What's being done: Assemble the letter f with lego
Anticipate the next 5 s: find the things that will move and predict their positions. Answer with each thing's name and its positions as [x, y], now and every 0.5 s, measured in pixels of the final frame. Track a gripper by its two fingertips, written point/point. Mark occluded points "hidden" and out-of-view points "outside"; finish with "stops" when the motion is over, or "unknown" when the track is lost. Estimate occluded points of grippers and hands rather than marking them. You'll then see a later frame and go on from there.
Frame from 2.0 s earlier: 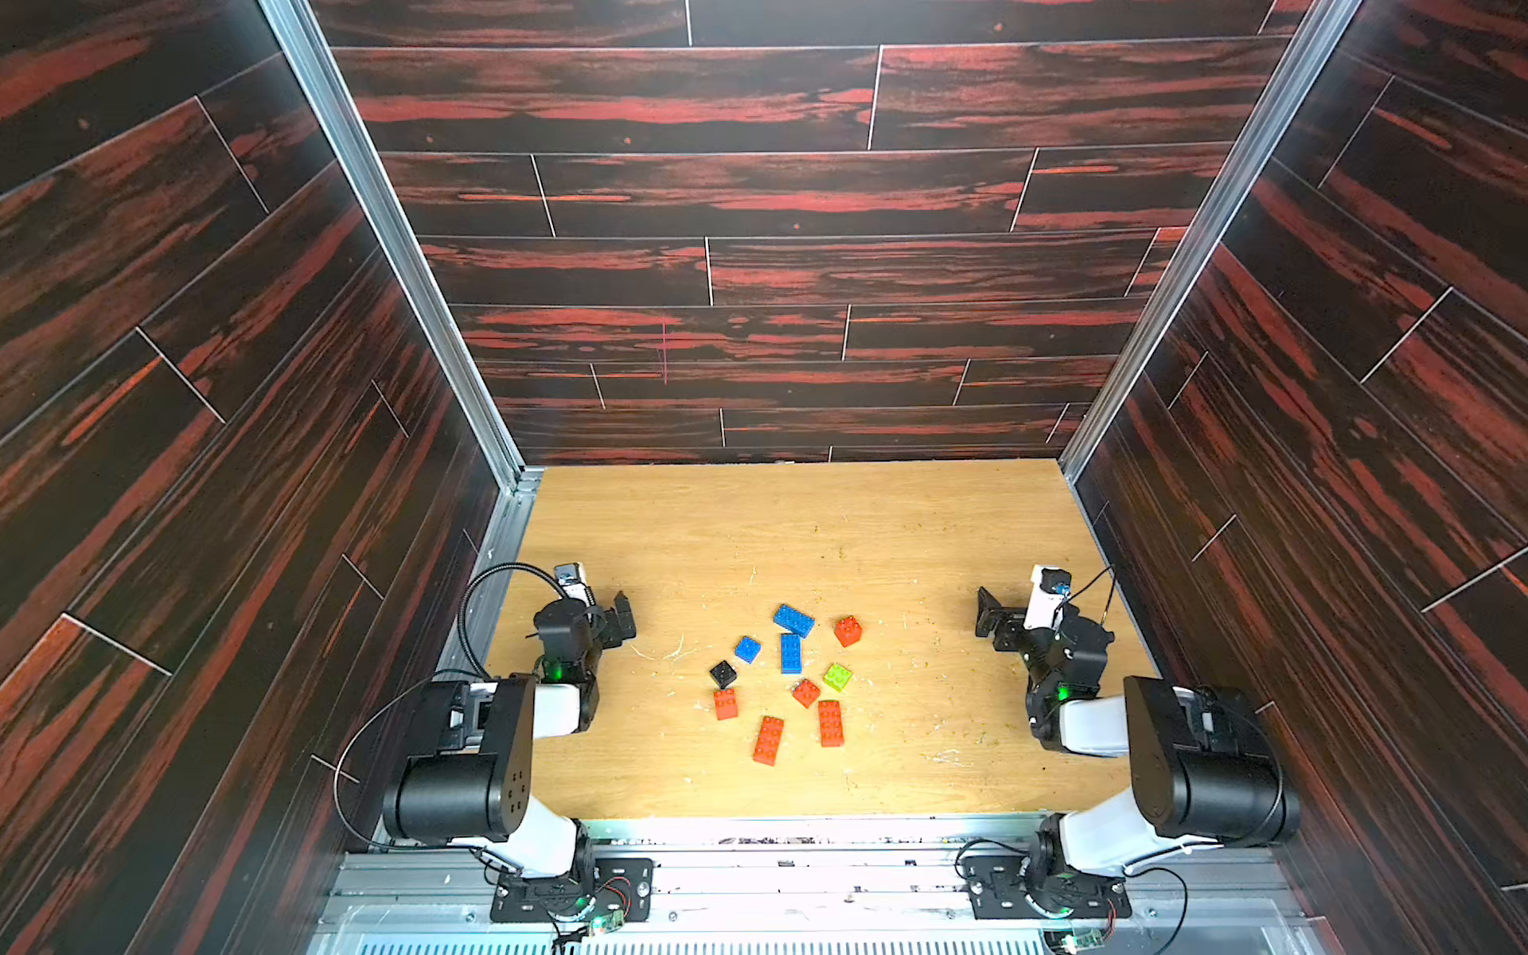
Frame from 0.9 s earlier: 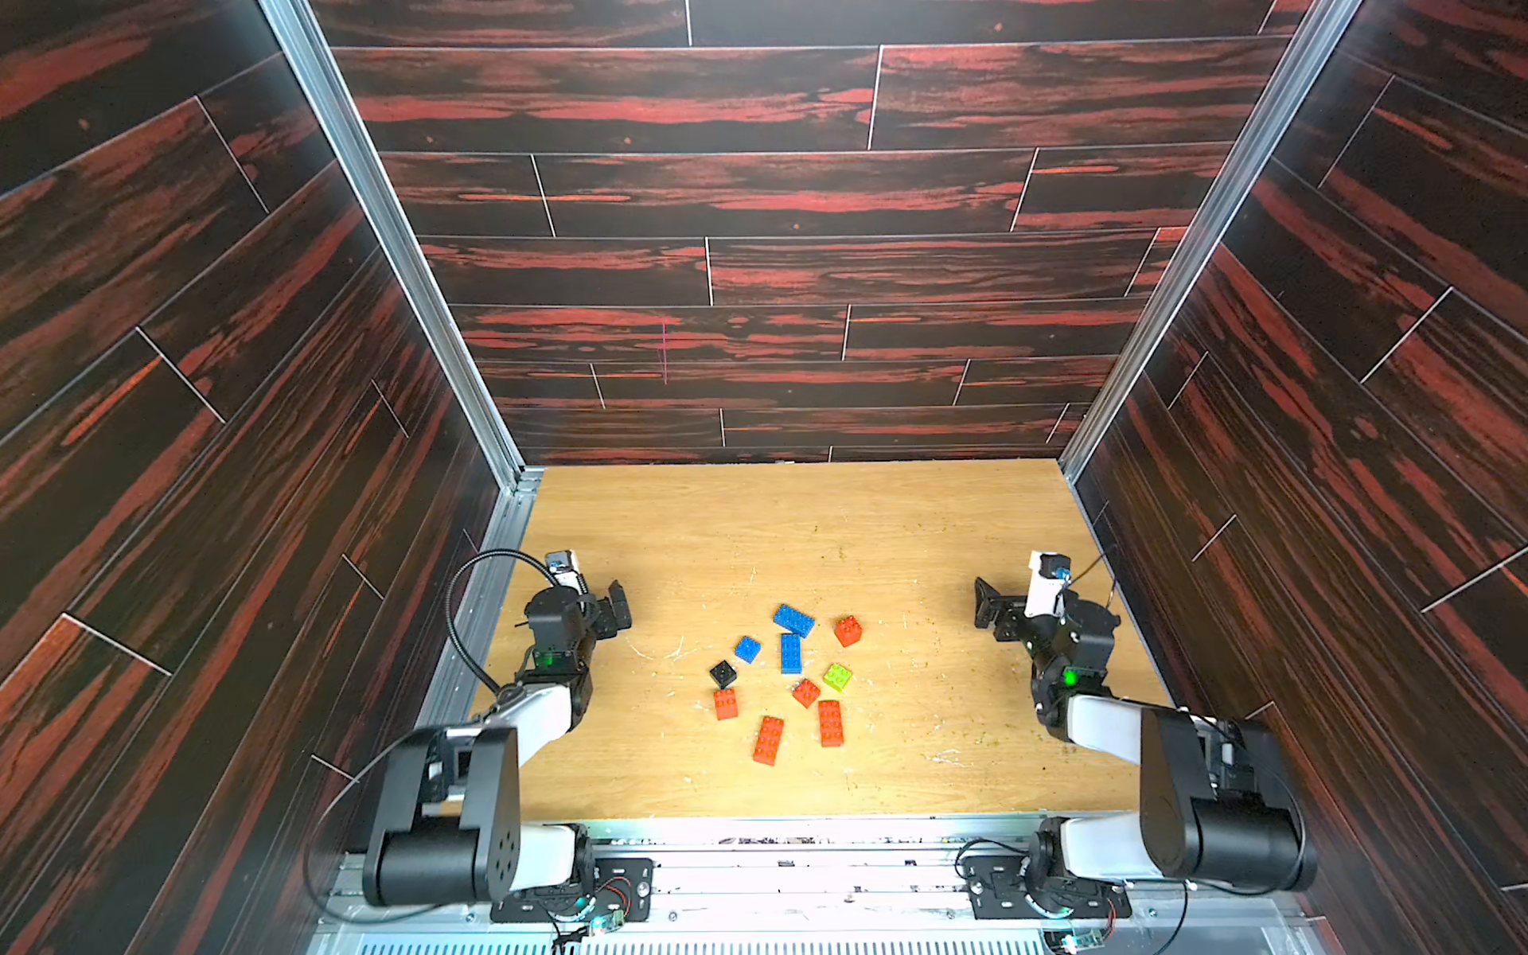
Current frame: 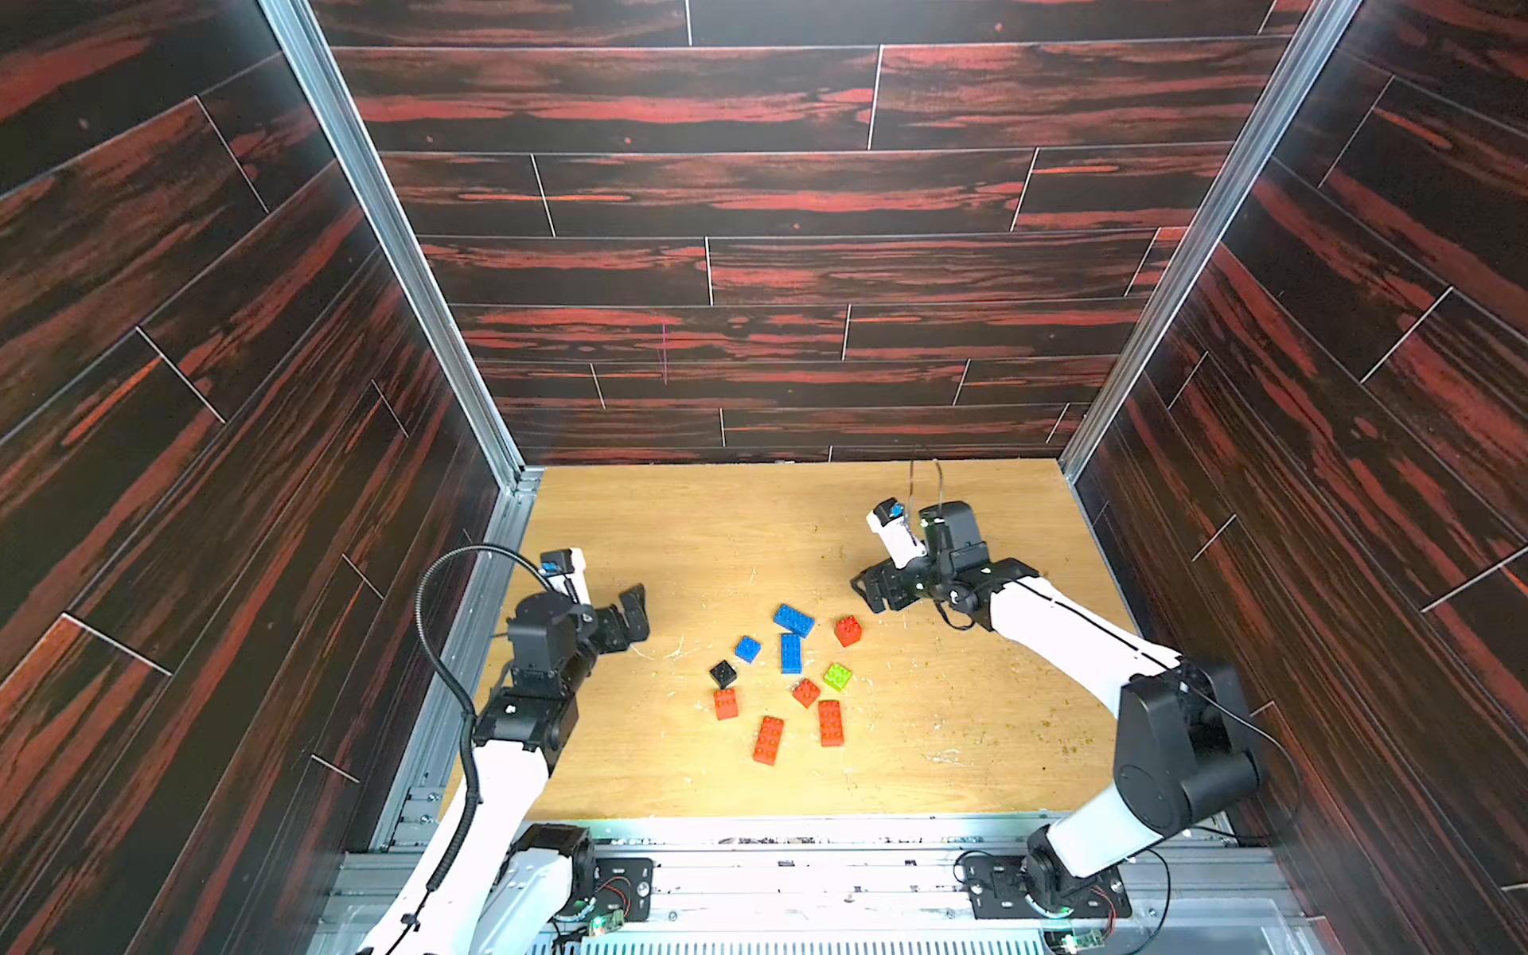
small red square brick: [848, 630] hidden hidden hidden hidden [848, 631] [850, 633] [861, 637] [877, 642] [872, 643] [864, 647]
robot's left gripper: [580, 598]/[641, 588] [609, 625]/[667, 624] [614, 632]/[671, 633] [653, 647]/[702, 661] [654, 664]/[703, 695] [657, 674]/[706, 701] stops
robot's right gripper: [852, 584]/[892, 562] [830, 633]/[864, 614] [835, 634]/[866, 619] [835, 637]/[863, 624] [836, 637]/[864, 625] [835, 637]/[858, 626] [838, 633]/[855, 626] [850, 632]/[866, 629] [869, 635]/[886, 634] [863, 636]/[881, 637] [855, 641]/[872, 641]

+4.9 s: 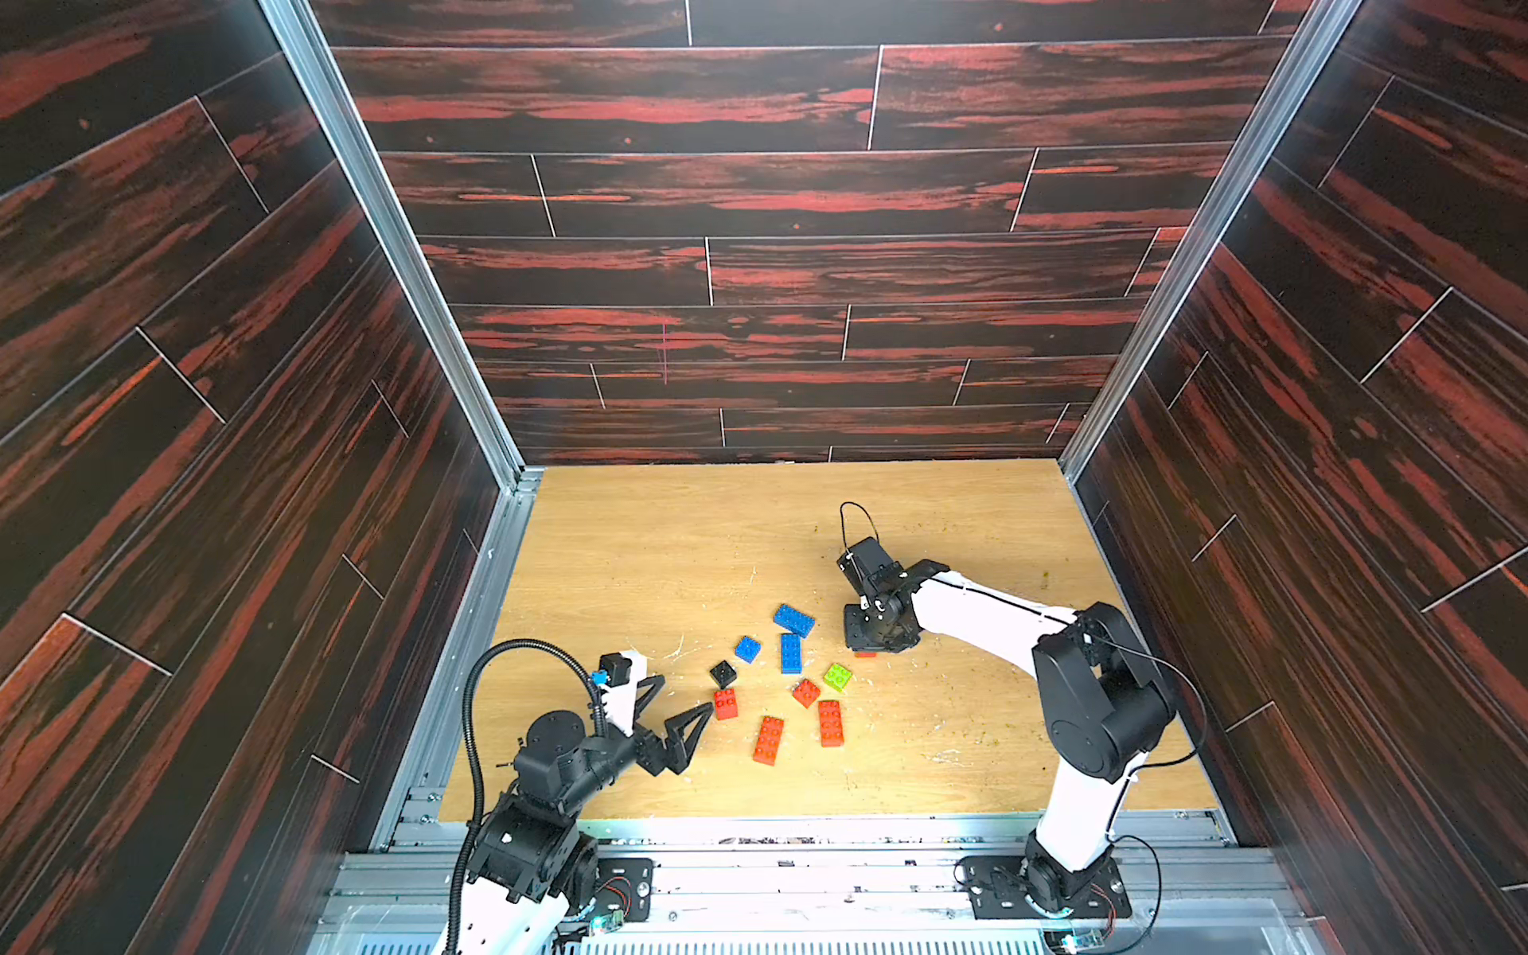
long red-orange brick: [831, 721] [831, 721] [831, 721] [831, 721] [831, 721] hidden hidden hidden hidden hidden [891, 664]
robot's right gripper: [856, 641]/[874, 641] [848, 644]/[872, 643] [843, 657]/[872, 652] [825, 686]/[855, 679] [816, 722]/[846, 714] [816, 734]/[845, 725] [819, 734]/[844, 725] [820, 732]/[844, 723] [820, 724]/[837, 717] [842, 695]/[857, 684] [876, 660]/[887, 646]

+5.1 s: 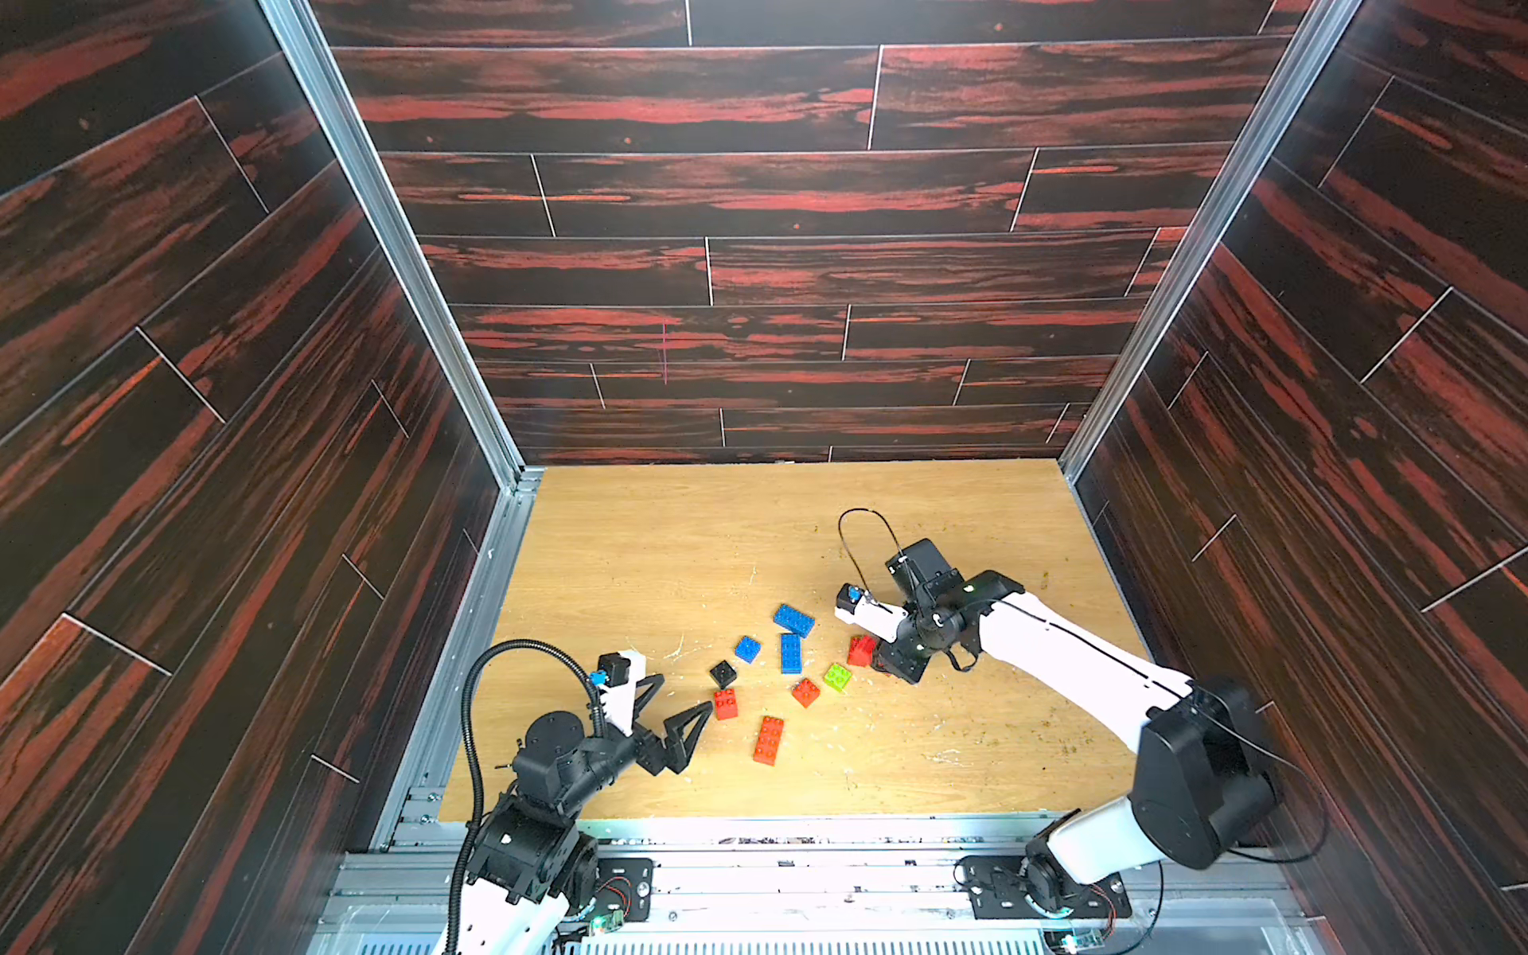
long red-orange brick: [891, 664] [874, 650] [869, 641] stops

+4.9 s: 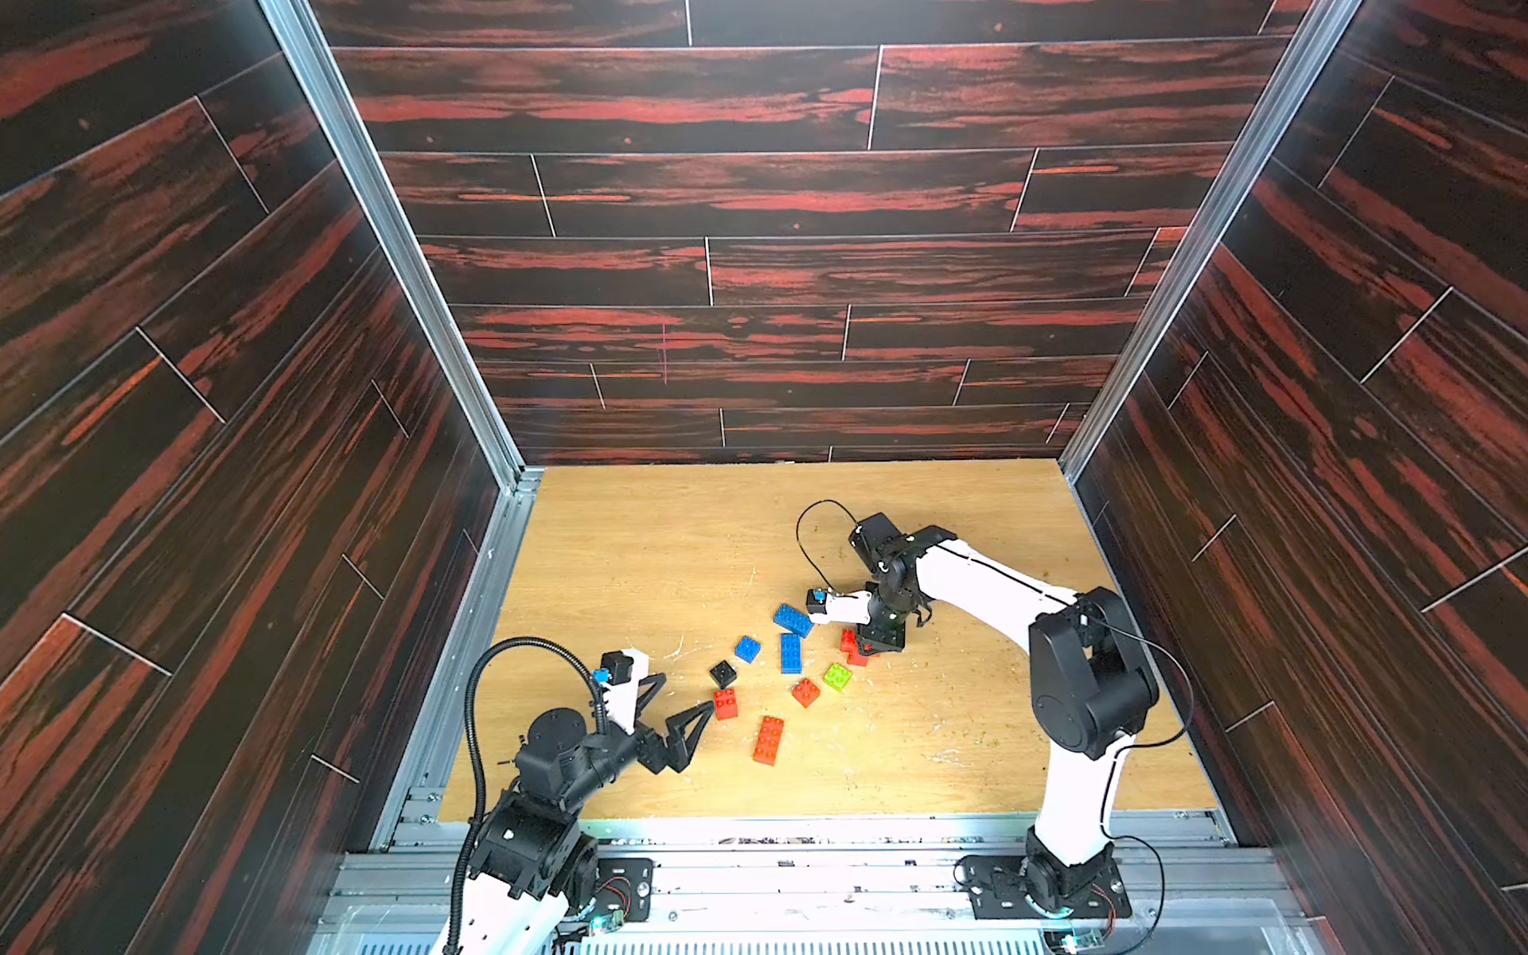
robot's right gripper: [863, 653]/[865, 637] [863, 654]/[864, 638] [856, 653]/[858, 637] [856, 654]/[857, 638] [856, 648]/[858, 632] [858, 645]/[861, 628] [858, 647]/[862, 627] [858, 626]/[864, 603] [833, 643]/[844, 622] [835, 664]/[847, 643] [832, 679]/[844, 660]

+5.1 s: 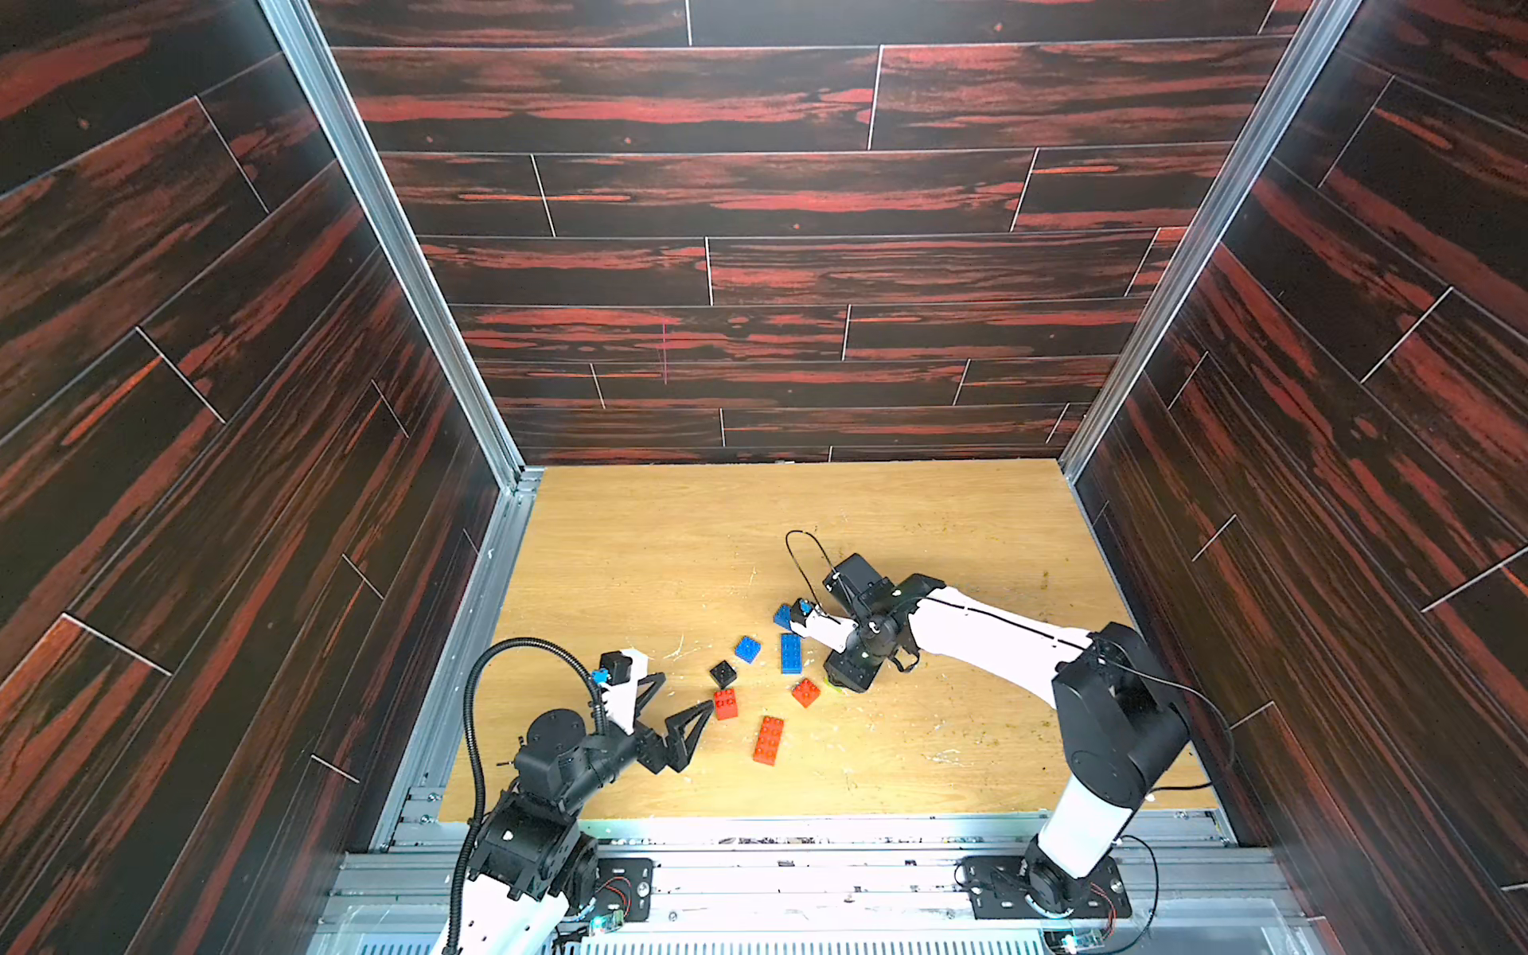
robot's right gripper: [832, 683]/[843, 663] [829, 688]/[840, 669] [830, 687]/[842, 668] [830, 688]/[841, 669] [832, 686]/[840, 673] [835, 682]/[842, 668] [860, 639]/[863, 622] stops

